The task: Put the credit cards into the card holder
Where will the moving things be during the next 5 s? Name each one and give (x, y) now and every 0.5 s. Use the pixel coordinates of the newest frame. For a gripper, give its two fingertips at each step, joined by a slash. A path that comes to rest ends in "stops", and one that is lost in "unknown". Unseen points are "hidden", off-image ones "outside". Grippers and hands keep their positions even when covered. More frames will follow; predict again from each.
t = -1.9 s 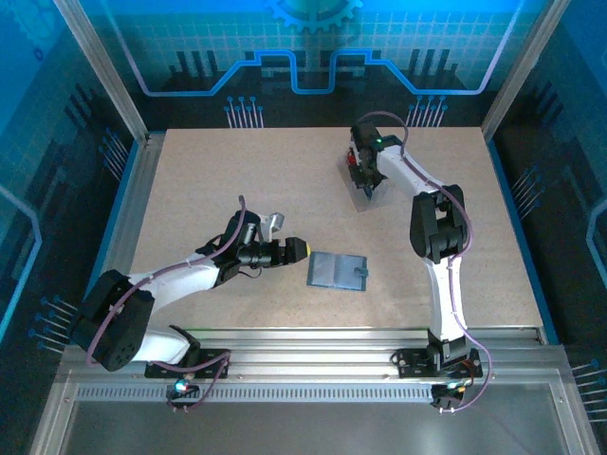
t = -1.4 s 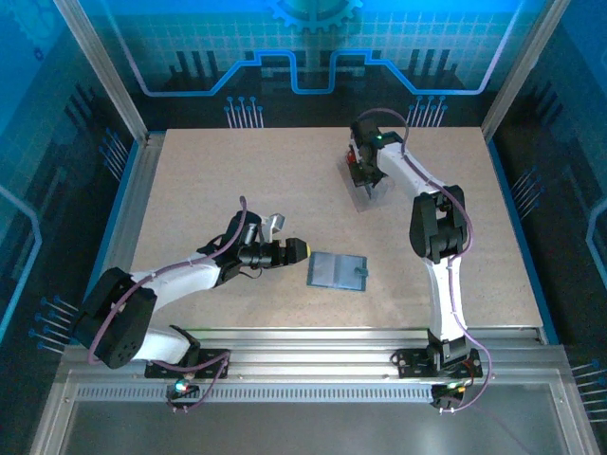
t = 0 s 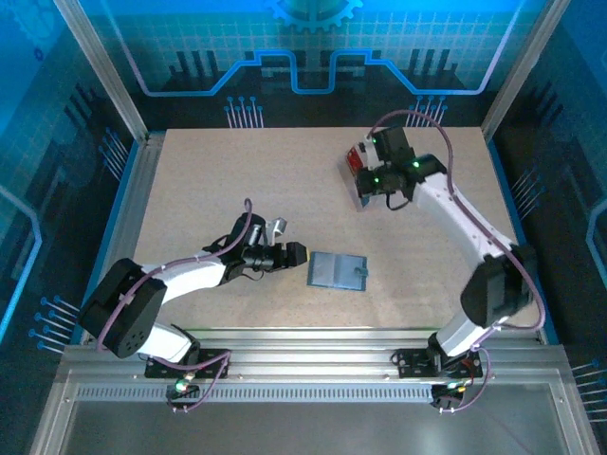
blue credit card: (363, 192) (362, 241) (352, 264) (345, 263) (344, 262) (343, 260) stops
robot's left gripper: (292, 261)/(308, 257) (307, 261)/(314, 259) (310, 266)/(314, 265) (312, 266)/(315, 265) (311, 272)/(314, 271) stops
robot's right gripper: (362, 183)/(363, 183) (364, 236)/(365, 236) (353, 259)/(354, 259) (346, 257)/(346, 257) (346, 257)/(347, 257) (343, 254)/(344, 254) (347, 250)/(347, 250) (344, 251)/(345, 251) (343, 249)/(344, 249) (341, 248)/(341, 248) (342, 253)/(342, 253)

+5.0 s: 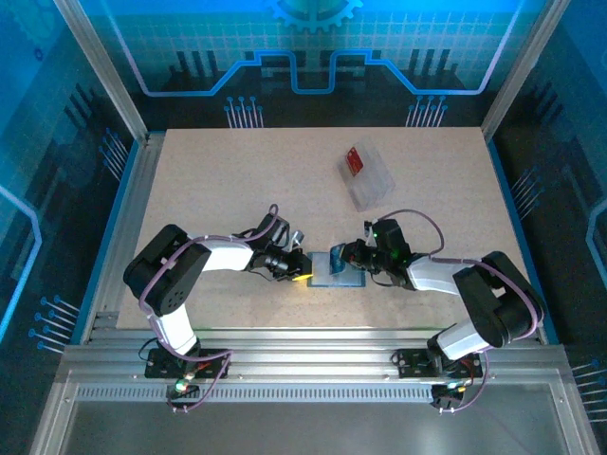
blue credit card: (339, 259) (337, 262) (337, 266) (337, 271) (337, 276) (336, 277) (332, 271) (329, 268) stops
robot's right gripper: (342, 253)/(342, 253) (342, 257)/(342, 257) (341, 262)/(342, 262) (343, 266)/(343, 266) (344, 271)/(345, 271) (340, 272)/(341, 273) (337, 266)/(338, 266) (334, 263)/(334, 263) (329, 263)/(329, 263) (328, 263)/(336, 267) (334, 266)/(340, 268)

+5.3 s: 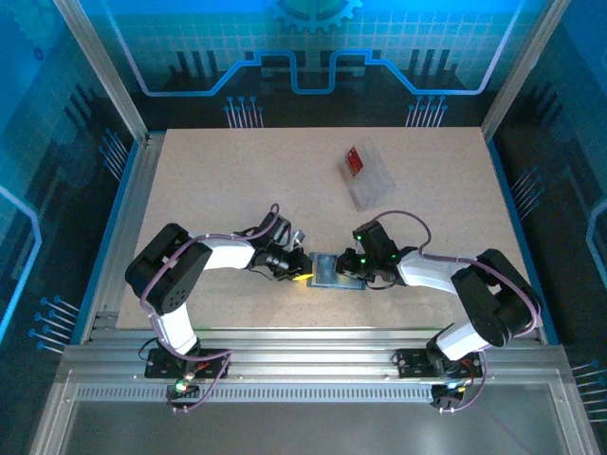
robot's right gripper: (337, 268)/(340, 269) (336, 268)/(337, 268) (335, 266)/(340, 268) (342, 252)/(348, 252) (346, 261)/(355, 261) (347, 262)/(356, 262) (350, 262)/(351, 262) (342, 263)/(342, 263) (342, 256)/(349, 255) (346, 261)/(355, 260) (346, 260)/(352, 259)

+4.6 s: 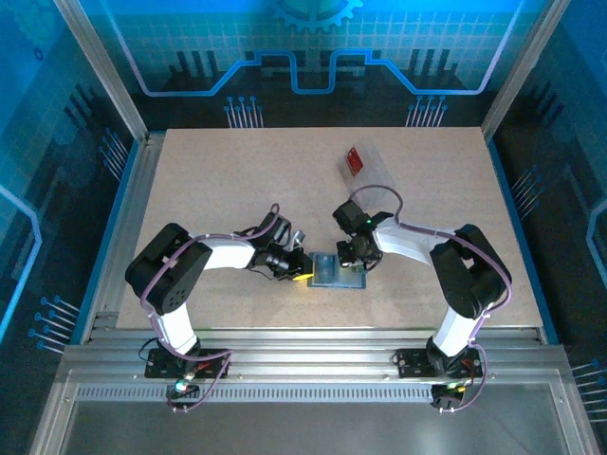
robot's right gripper: (346, 261)/(355, 260) (345, 259)/(350, 259) (345, 259)/(345, 259) (339, 259)/(340, 259) (346, 256)/(354, 254) (348, 261)/(357, 259) (347, 261)/(350, 260) (343, 256)/(344, 255) (332, 256)/(336, 255) (323, 263)/(334, 261) (322, 265)/(336, 264)

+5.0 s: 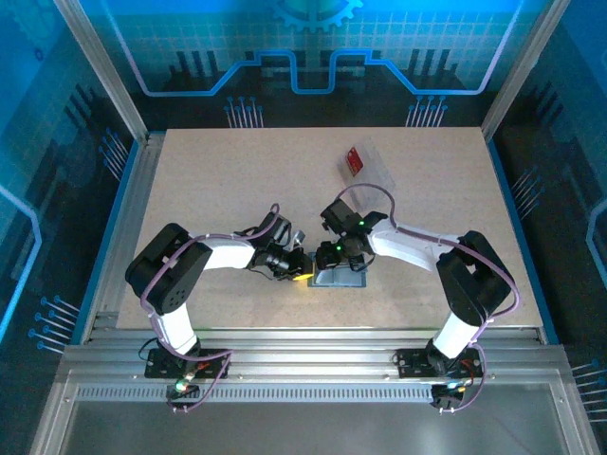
pale pink credit card: (347, 176) (347, 176) (347, 176) (347, 176) hidden hidden hidden hidden hidden (348, 187) (354, 219)
robot's left gripper: (310, 275)/(313, 274) (308, 275)/(311, 274) (287, 268)/(294, 265) (272, 265)/(286, 259) (293, 258)/(308, 252) (301, 263)/(314, 258) stops
robot's right gripper: (322, 265)/(336, 264) (310, 266)/(325, 264) (295, 252)/(310, 251) (301, 233)/(315, 231) (350, 203)/(361, 202) (348, 190)/(359, 186) (347, 189)/(354, 186) (351, 190)/(354, 189) (354, 186)/(355, 186) (353, 170)/(354, 170) (355, 211)/(356, 211)

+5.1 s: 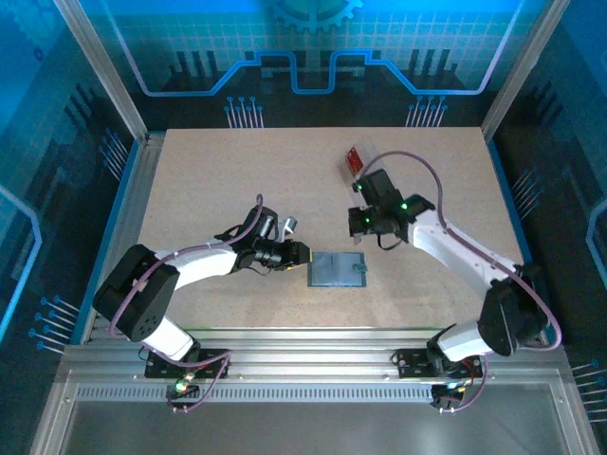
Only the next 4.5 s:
pale pink credit card: (356, 230) (350, 264) (341, 261) (340, 259) (339, 258) (337, 258) (337, 262) (336, 266) (331, 266) (326, 267)
robot's left gripper: (304, 262)/(311, 259) (310, 265)/(315, 263) (318, 268)/(323, 267) (316, 271)/(321, 269) stops
robot's right gripper: (355, 221)/(356, 221) (352, 255)/(353, 255) (344, 253)/(344, 253) (343, 252)/(343, 252) (342, 250)/(343, 250) (341, 249)/(342, 249) (342, 255)/(342, 255) (342, 260)/(342, 260) (341, 263)/(341, 263) (331, 262)/(332, 262)

